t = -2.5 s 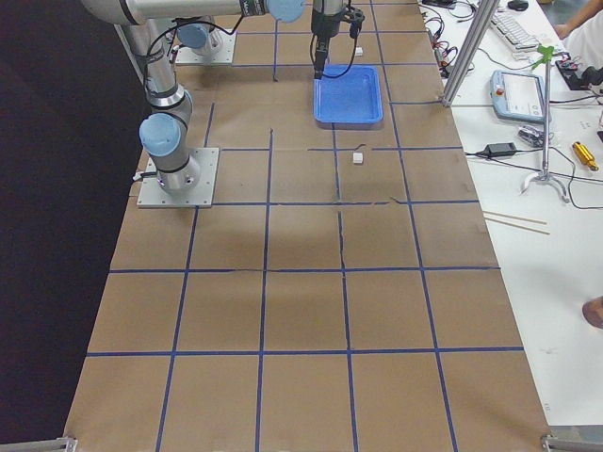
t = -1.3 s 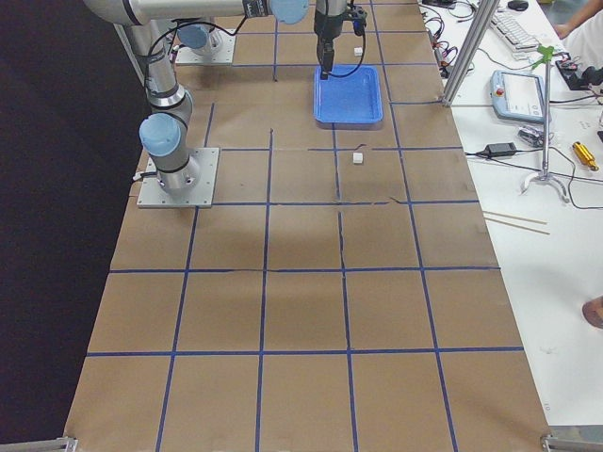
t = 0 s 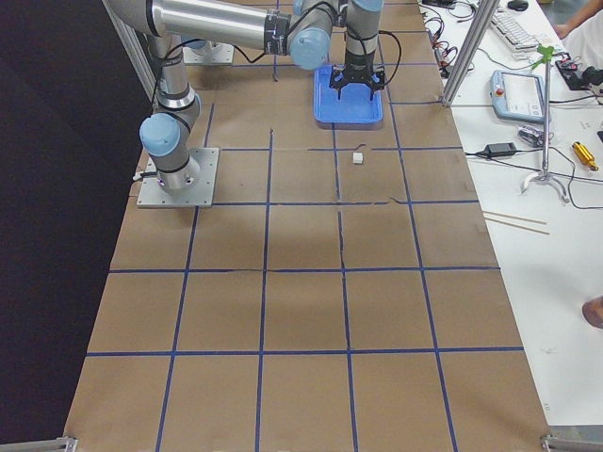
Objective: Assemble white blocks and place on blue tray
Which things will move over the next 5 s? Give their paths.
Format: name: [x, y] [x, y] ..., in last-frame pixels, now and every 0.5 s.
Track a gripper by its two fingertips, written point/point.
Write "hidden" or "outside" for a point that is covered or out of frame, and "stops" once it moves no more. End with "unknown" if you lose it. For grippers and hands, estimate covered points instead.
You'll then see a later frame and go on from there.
white block: hidden hidden [358, 52] [358, 52] [358, 52] [358, 52] [360, 54] [361, 56] [348, 76] [343, 84] [341, 85]
robot's left gripper: outside/[318, 1] [357, 16]/[336, 19] [368, 34]/[348, 36] [368, 43]/[349, 45] [366, 50]/[348, 51] [365, 53]/[351, 54] [365, 49]/[357, 50] [365, 57]/[357, 58] [353, 76]/[345, 77] [344, 90]/[336, 90] [342, 93]/[334, 94]
robot's right gripper: [341, 98]/[370, 99] [349, 114]/[376, 112] [349, 127]/[375, 127] [349, 145]/[374, 146] [346, 154]/[370, 155] [344, 157]/[367, 158] [342, 158]/[365, 159] [344, 159]/[362, 160] [348, 160]/[359, 160] [356, 157]/[365, 158] [365, 152]/[375, 152]

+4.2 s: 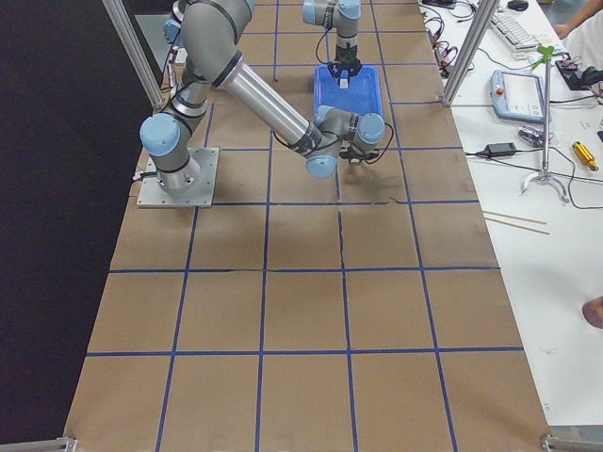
white block: [356, 159] [361, 153] [367, 148] [369, 140] [366, 128] [363, 115] [356, 101] [349, 93] [346, 97] stops
robot's left gripper: [348, 83]/[340, 83] [343, 92]/[335, 92] [342, 94]/[334, 94] [343, 94]/[333, 95] [350, 84]/[334, 86] [346, 46]/[330, 49] [327, 10]/[310, 13] outside outside outside outside
robot's right gripper: [350, 159]/[360, 160] [359, 156]/[369, 156] [366, 149]/[376, 149] [365, 144]/[375, 142] [364, 136]/[373, 135] [358, 121]/[368, 121] [351, 99]/[360, 99] [343, 94]/[351, 94] [341, 100]/[349, 100] [338, 102]/[346, 102] [336, 102]/[345, 102]

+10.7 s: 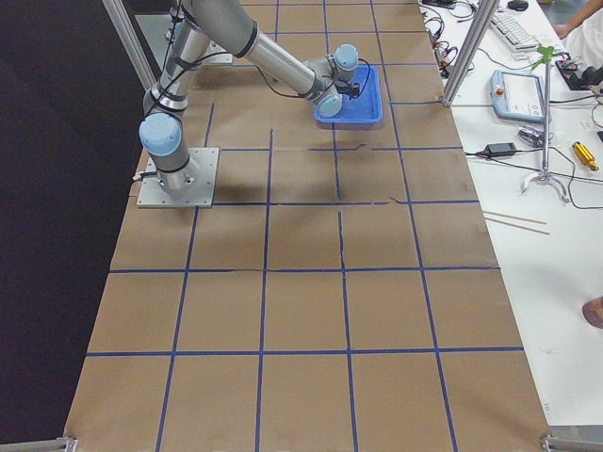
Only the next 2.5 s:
robot's right gripper: [328, 98]/[349, 98] [332, 94]/[354, 95] [336, 87]/[358, 94] [338, 78]/[354, 93] [335, 66]/[342, 86] [330, 52]/[330, 72]

